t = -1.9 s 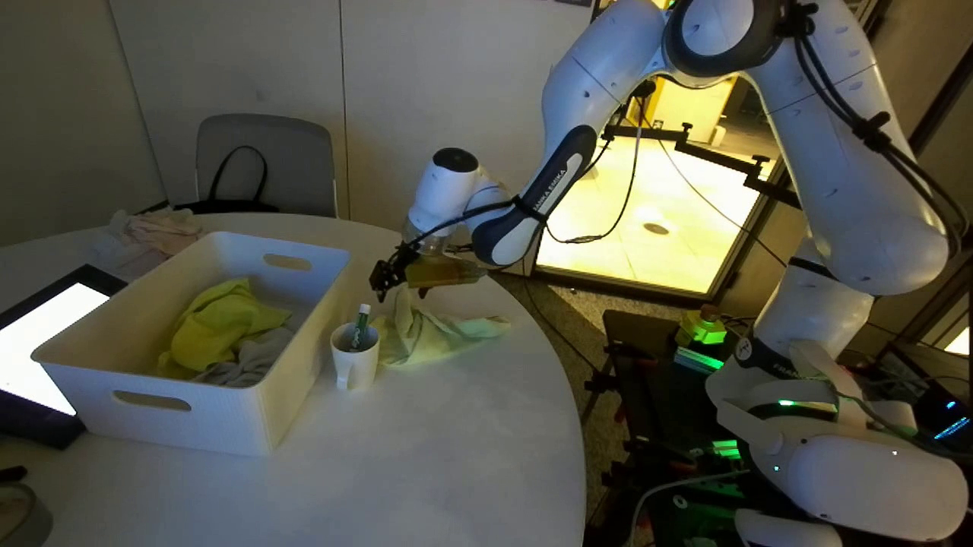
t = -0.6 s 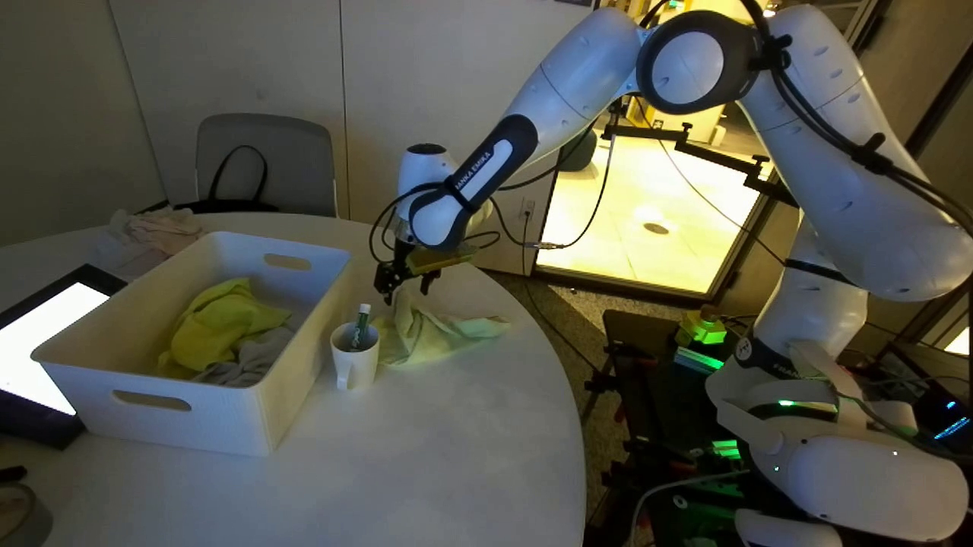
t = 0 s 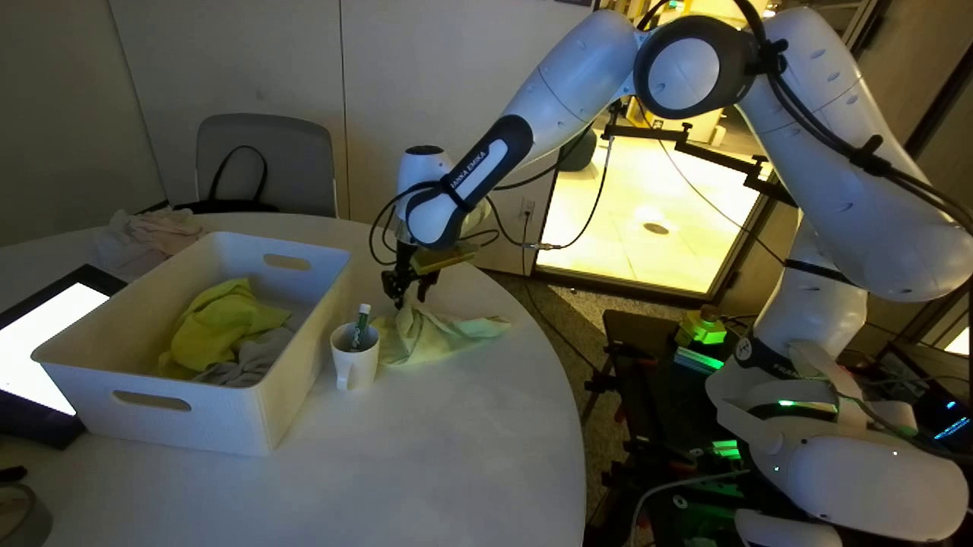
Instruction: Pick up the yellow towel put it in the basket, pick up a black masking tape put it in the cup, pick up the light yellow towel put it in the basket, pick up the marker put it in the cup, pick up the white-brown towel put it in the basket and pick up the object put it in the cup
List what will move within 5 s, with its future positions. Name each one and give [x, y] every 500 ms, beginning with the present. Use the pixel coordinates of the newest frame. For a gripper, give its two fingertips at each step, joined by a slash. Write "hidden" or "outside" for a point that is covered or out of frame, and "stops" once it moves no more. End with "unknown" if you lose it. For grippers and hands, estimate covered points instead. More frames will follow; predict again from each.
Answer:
light yellow towel: [427, 334] [427, 335] [422, 326] [407, 301] [390, 283] [392, 275] [401, 273] [397, 256] [374, 225] [328, 195] [263, 191]
gripper: [421, 300]/[400, 308] [409, 311]/[406, 312] [395, 295]/[393, 296] [372, 247]/[370, 247] [366, 209]/[364, 209] [378, 190]/[377, 190] [396, 163]/[394, 163] [389, 127]/[387, 127] [357, 92]/[355, 91] [301, 47]/[298, 47] [224, 25]/[221, 24]

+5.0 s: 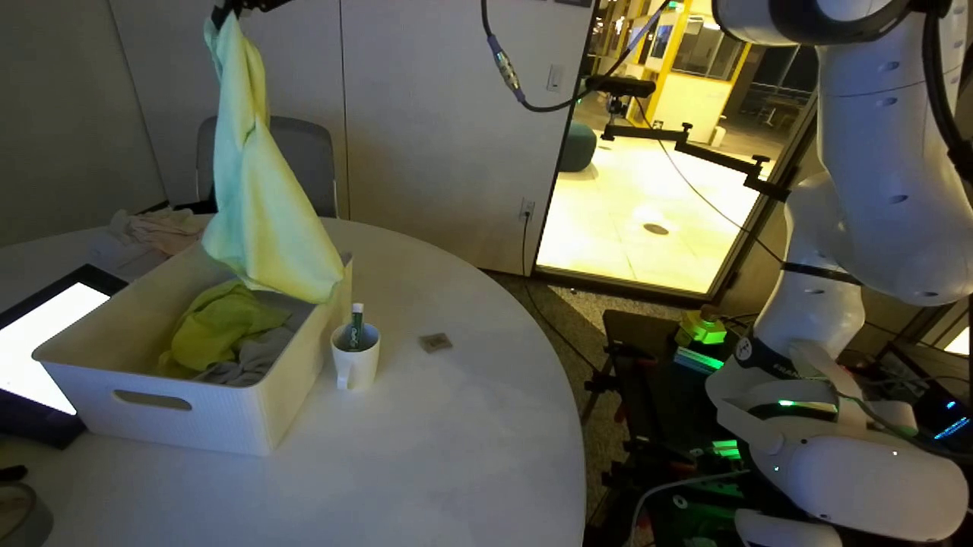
light yellow towel: [263, 191] [233, 219] [235, 259] [240, 300] [243, 330] stops
gripper: [224, 25]/[221, 24] [206, 69]/[200, 68] [271, 107]/[226, 101] [332, 121]/[276, 118] [393, 168]/[347, 169] [448, 217]/[410, 224] [478, 265]/[443, 279] [479, 302]/[448, 323] [471, 322]/[445, 346] [462, 336]/[440, 362] [451, 340]/[431, 366]

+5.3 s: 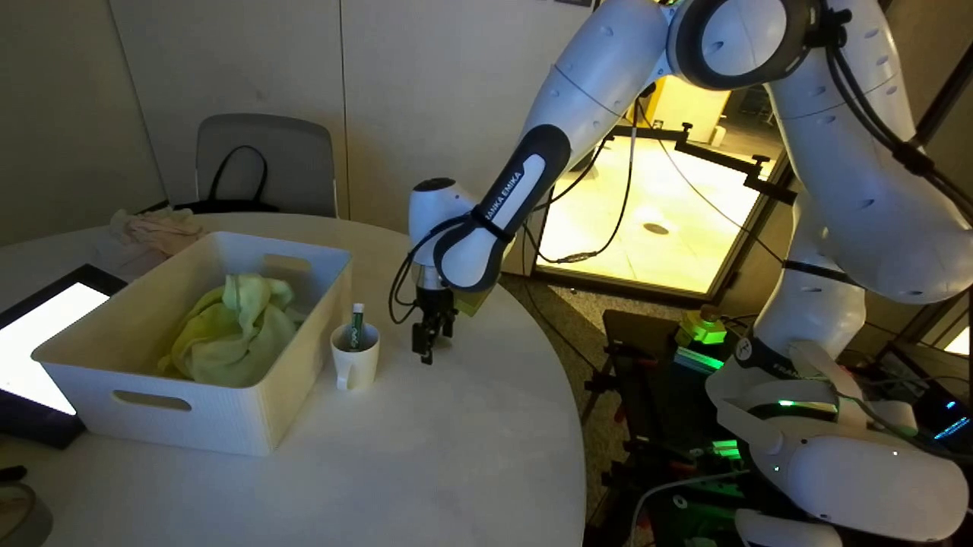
small brown square packet: [435, 342] [435, 342] [435, 342] [435, 342] [434, 343] [430, 344] [430, 343] [428, 339] [423, 332] [419, 325] [407, 329]
gripper: [447, 336]/[429, 362] [442, 331]/[426, 356] [440, 335]/[425, 359] [440, 333]/[425, 356] [437, 336]/[425, 355] [430, 347]/[427, 352] [430, 348]/[428, 351] [426, 346]/[424, 349] [425, 336]/[423, 339] [420, 331]/[418, 335] [406, 334]/[404, 339]

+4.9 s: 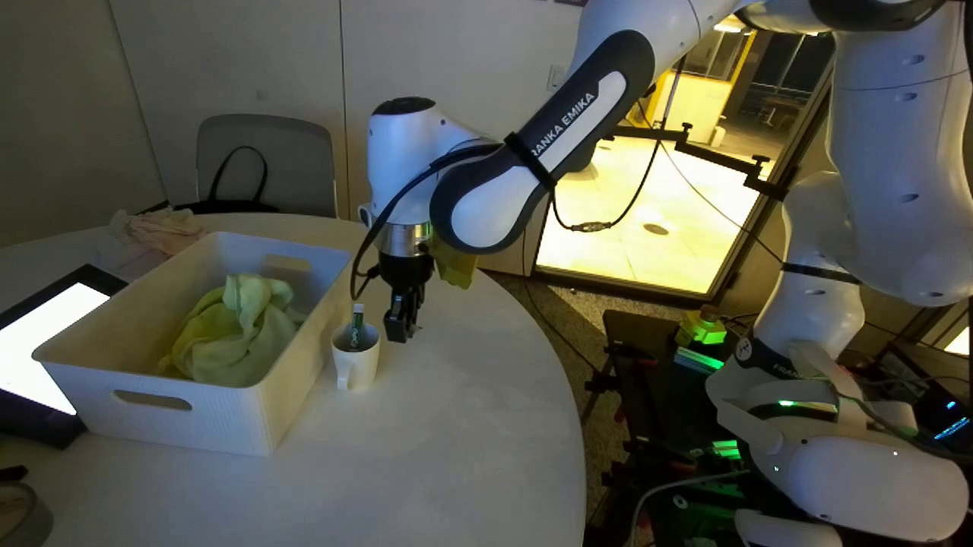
small brown square packet: [409, 328] [395, 332] [375, 339] [362, 343] stops
gripper: [408, 333]/[406, 338] [393, 338]/[391, 343] [374, 343]/[371, 347] [359, 347]/[356, 352] [357, 339]/[355, 344] [356, 337]/[353, 342] [358, 329]/[348, 347] [365, 309]/[345, 345] [424, 277]/[403, 310] [505, 244]/[485, 268] [547, 210]/[529, 224]

